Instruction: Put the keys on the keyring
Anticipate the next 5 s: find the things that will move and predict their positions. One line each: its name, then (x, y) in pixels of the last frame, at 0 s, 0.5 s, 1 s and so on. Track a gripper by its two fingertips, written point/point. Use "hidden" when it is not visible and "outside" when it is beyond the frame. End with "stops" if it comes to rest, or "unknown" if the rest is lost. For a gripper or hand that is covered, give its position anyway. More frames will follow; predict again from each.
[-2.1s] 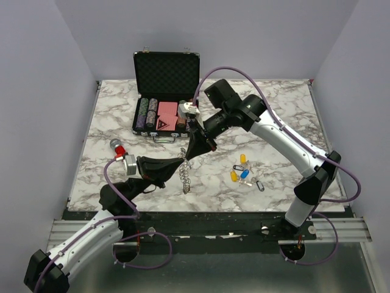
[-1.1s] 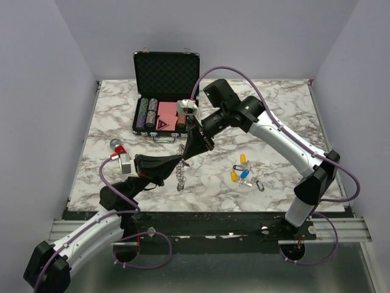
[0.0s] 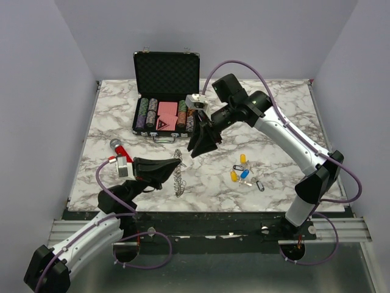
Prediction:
key with blue tag: hidden hidden hidden hidden hidden hidden hidden (184, 174) (184, 171) (185, 167) (186, 163)
robot's right gripper: (191, 156)/(188, 150) (191, 164)/(186, 157) (195, 167)/(189, 159) (198, 170)/(192, 162) (193, 169)/(188, 160) (189, 170)/(184, 162) (187, 177)/(181, 169) (182, 174)/(180, 170) (180, 167)/(180, 167) (181, 159)/(181, 159) (182, 158)/(182, 158)

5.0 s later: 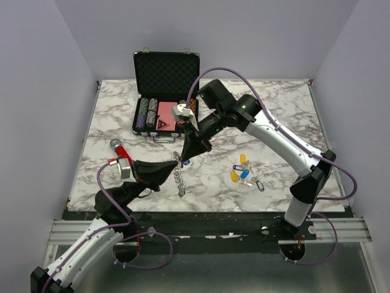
large metal keyring with small rings: (179, 175) (180, 175) (181, 175) (188, 168) (208, 150) (231, 131) (234, 129) (255, 112) (281, 133) (290, 146) (292, 147)
key with blue tag: (186, 163) (189, 164) hidden hidden hidden hidden hidden hidden hidden (307, 150) (308, 150)
robot's left gripper: (177, 162)/(177, 162) (178, 162)/(178, 162) (179, 162)/(179, 162) (186, 154)/(186, 154) (213, 130)/(213, 130) (232, 113)/(232, 113) (234, 114)/(234, 114) (255, 83)/(255, 83) (279, 111)/(282, 109) (254, 92)/(263, 90) (211, 96)/(225, 107)
robot's right gripper: (182, 158)/(182, 158) (186, 161)/(186, 161) (187, 166)/(185, 160) (214, 138)/(214, 125) (249, 142)/(258, 129) (258, 147)/(270, 136) (259, 145)/(271, 134) (277, 129)/(297, 127) (284, 126)/(305, 126) (280, 128)/(301, 126) (268, 132)/(284, 126)

